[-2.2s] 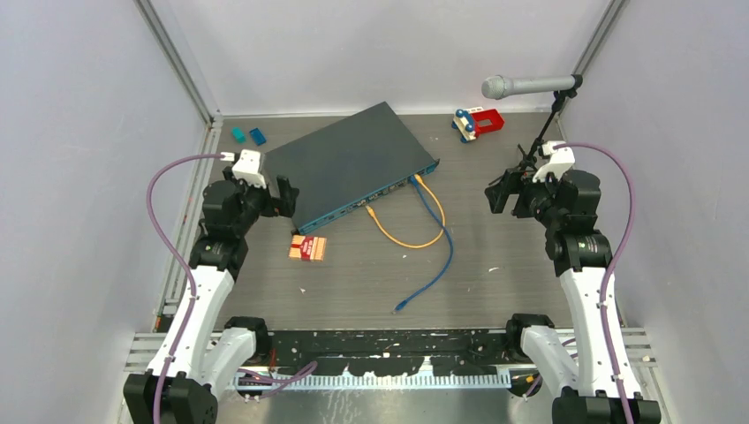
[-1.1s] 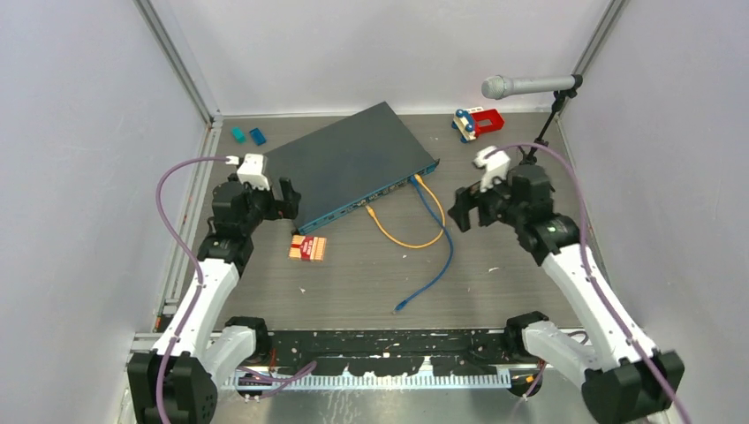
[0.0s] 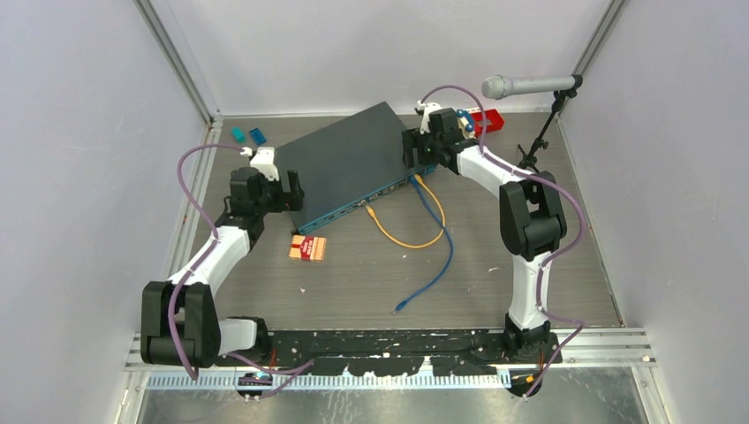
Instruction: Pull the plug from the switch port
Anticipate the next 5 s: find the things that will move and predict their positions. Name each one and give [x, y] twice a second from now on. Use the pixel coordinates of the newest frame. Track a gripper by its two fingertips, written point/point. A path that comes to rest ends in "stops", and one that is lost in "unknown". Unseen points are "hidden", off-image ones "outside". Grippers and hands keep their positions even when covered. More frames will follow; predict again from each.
robot's left gripper: [270, 191]/[302, 192] [276, 191]/[307, 193] [273, 194]/[305, 195] [263, 200]/[295, 197] [273, 215]/[303, 209] [292, 222]/[317, 219] [289, 218]/[316, 223] [287, 217]/[314, 224] [289, 218]/[315, 227] [290, 219]/[316, 227] [288, 224]/[312, 232]
robot's right gripper: [405, 160]/[429, 155] [415, 148]/[437, 148] [412, 152]/[432, 153] [415, 159]/[432, 158] [418, 167]/[435, 163] [412, 178]/[429, 171] [416, 181]/[432, 166] [428, 169]/[439, 150] [437, 176]/[443, 157] [432, 178]/[434, 162] [432, 172]/[433, 162]

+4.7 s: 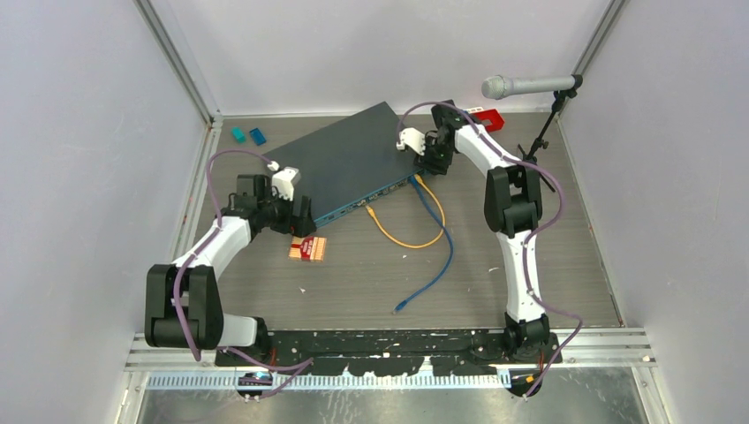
dark grey network switch: [345, 164] [345, 164] [347, 167] [351, 176] [355, 185] [358, 190] stops
yellow ethernet cable: [412, 220] [412, 220] [412, 225] [414, 239] [415, 254] [420, 259] stops
blue ethernet cable: [431, 247] [431, 247] [429, 252] [425, 268] [421, 283] [424, 287] stops
small red and orange box: [308, 248] [308, 248] [308, 250] [309, 256] [310, 262] [315, 269] [318, 275] stops
robot's left gripper: [291, 219]/[315, 227] [285, 226]/[310, 235] [297, 230]/[319, 240] [291, 239]/[312, 250] [293, 250]/[311, 266] [301, 261]/[314, 281] [303, 257]/[320, 282] [313, 219]/[334, 243] [315, 209]/[339, 229] stops
robot's right gripper: [432, 174]/[433, 162] [432, 172]/[433, 162] [432, 172]/[433, 163] [437, 191]/[438, 183] [445, 205]/[447, 197] [453, 208]/[455, 200] [449, 200]/[458, 187] [452, 220]/[464, 213] [442, 213]/[454, 214] [438, 212]/[447, 217] [434, 211]/[441, 216]

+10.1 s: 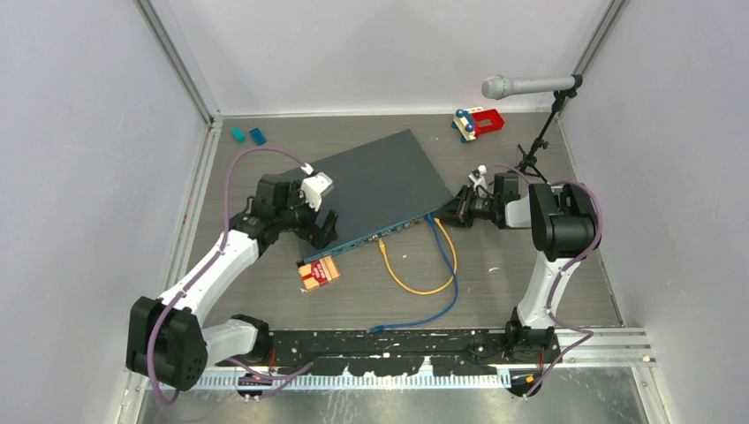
yellow ethernet cable: [424, 262] [424, 262] [424, 263] [425, 263] [429, 265] [447, 253] [492, 251] [527, 254] [541, 249] [544, 245] [536, 246]
robot's right gripper: [433, 215]/[434, 217] [433, 215]/[434, 217] [434, 215]/[435, 217] [435, 216]/[436, 217] [441, 222]/[442, 223] [460, 198]/[461, 199] [490, 202]/[492, 202] [515, 223]/[518, 224] [515, 212]/[518, 213] [525, 210]/[541, 211] [513, 223]/[533, 220]

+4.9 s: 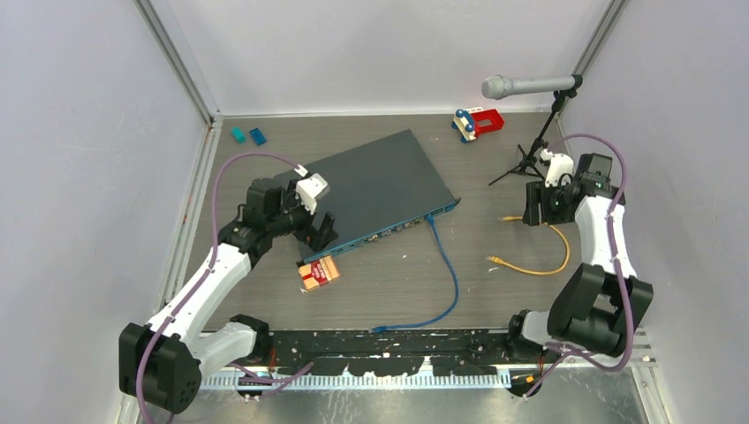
robot's right gripper: [524, 220]/[545, 218] [459, 231]/[474, 227] [435, 221]/[443, 226] [429, 216]/[435, 222] [428, 217]/[431, 221] [427, 214]/[429, 219] stops

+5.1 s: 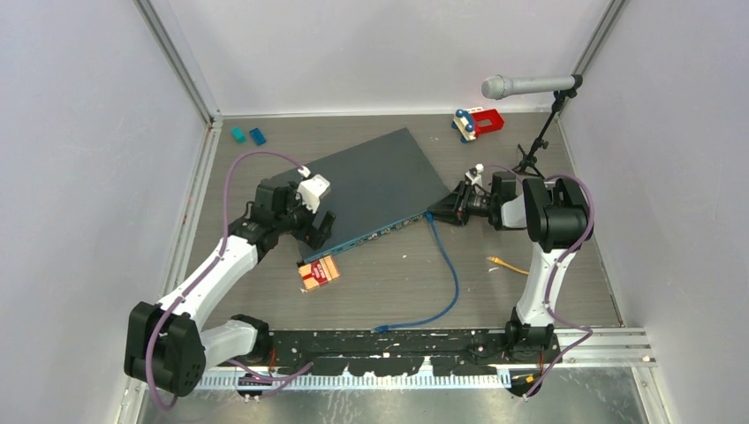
blue ethernet cable: [429, 287] [430, 286] [431, 286] [431, 286] [431, 285] [432, 285] [434, 285] [431, 288] [456, 277] [482, 277] [506, 281]
robot's right gripper: [428, 210]/[429, 215] [426, 208]/[428, 214] [425, 210]/[427, 215] [425, 215]/[427, 218] [424, 212]/[425, 216] [423, 212]/[424, 214] [425, 214]/[426, 215] [427, 216]/[428, 218] [452, 203]/[453, 205] [514, 200]/[515, 202] [527, 214]/[529, 216]

